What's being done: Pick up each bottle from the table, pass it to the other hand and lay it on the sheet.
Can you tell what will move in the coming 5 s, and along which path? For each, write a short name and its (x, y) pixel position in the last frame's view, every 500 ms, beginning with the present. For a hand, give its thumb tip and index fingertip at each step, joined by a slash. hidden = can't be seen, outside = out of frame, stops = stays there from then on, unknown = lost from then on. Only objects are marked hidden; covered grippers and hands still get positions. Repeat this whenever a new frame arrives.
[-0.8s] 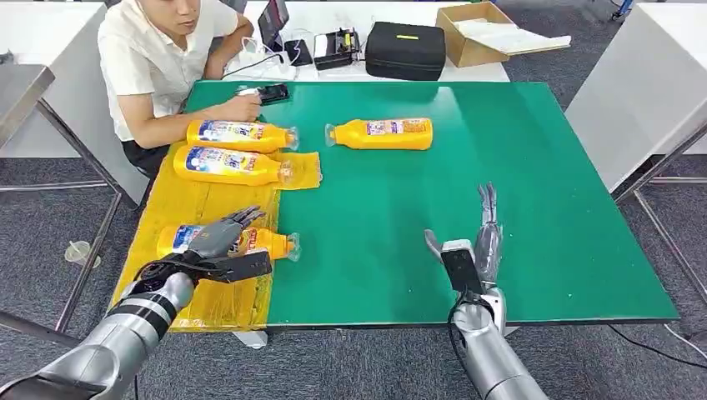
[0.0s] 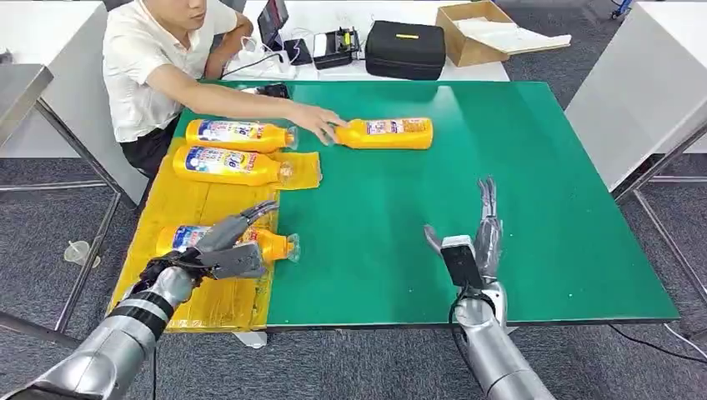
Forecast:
orange detergent bottle: (381, 134) (393, 196) (405, 221) (401, 213) (402, 216) (403, 219) (402, 220) (398, 218) (397, 205) (398, 175) (375, 184)
orange detergent bottle: (225, 243) (225, 243) (225, 243) (225, 243) (222, 223) (218, 204) (216, 187) (220, 185) stops
left robot hand: (258, 248)/(277, 206) (284, 233)/(265, 149) (295, 240)/(274, 151) (305, 239)/(288, 149) (308, 236)/(291, 147) (311, 234)/(294, 144) (314, 233)/(296, 143) (315, 235)/(298, 145) (309, 230)/(292, 155) (288, 215)/(277, 178) (295, 245)/(300, 208)
right robot hand: (426, 227)/(481, 181) (426, 227)/(477, 177) (435, 215)/(455, 168) (425, 224)/(431, 185) (430, 233)/(432, 190) (436, 242)/(434, 196) (439, 248)/(435, 200) (434, 245)/(434, 201) (426, 238)/(432, 195) (413, 222)/(428, 181) (384, 244)/(405, 195)
person's right hand: (335, 119)/(347, 125) (344, 177)/(357, 186) (356, 196)/(371, 206) (276, 214)/(271, 240) (265, 198)/(260, 221) (254, 181)/(249, 202) (245, 162)/(243, 180) (244, 130)/(252, 144) (241, 72)/(248, 80) (262, 83)/(268, 89) (272, 89)/(279, 94)

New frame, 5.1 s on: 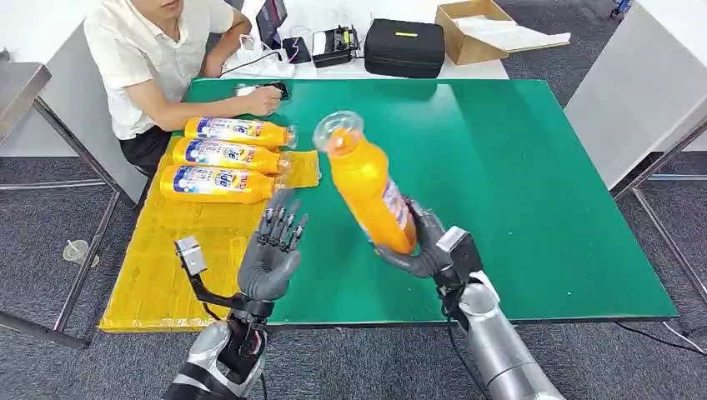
orange detergent bottle: (369, 188) (303, 219) (300, 216) (296, 219) (291, 224) (238, 222) (245, 244) (255, 255) stops
left robot hand: (298, 253)/(307, 214) (321, 251)/(298, 210) (321, 245)/(292, 207) (318, 240)/(284, 206) (314, 236)/(276, 206) (264, 241)/(216, 202) (262, 267)/(249, 221) (266, 279)/(282, 230) (270, 278)/(288, 228) (272, 275)/(293, 221) (276, 270)/(301, 210)
right robot hand: (378, 250)/(400, 199) (327, 281)/(338, 225) (321, 280)/(334, 225) (323, 276)/(334, 218) (330, 271)/(336, 208) (468, 251)/(514, 213) (498, 248)/(539, 217) (472, 237)/(504, 206) (459, 234)/(487, 202) stops

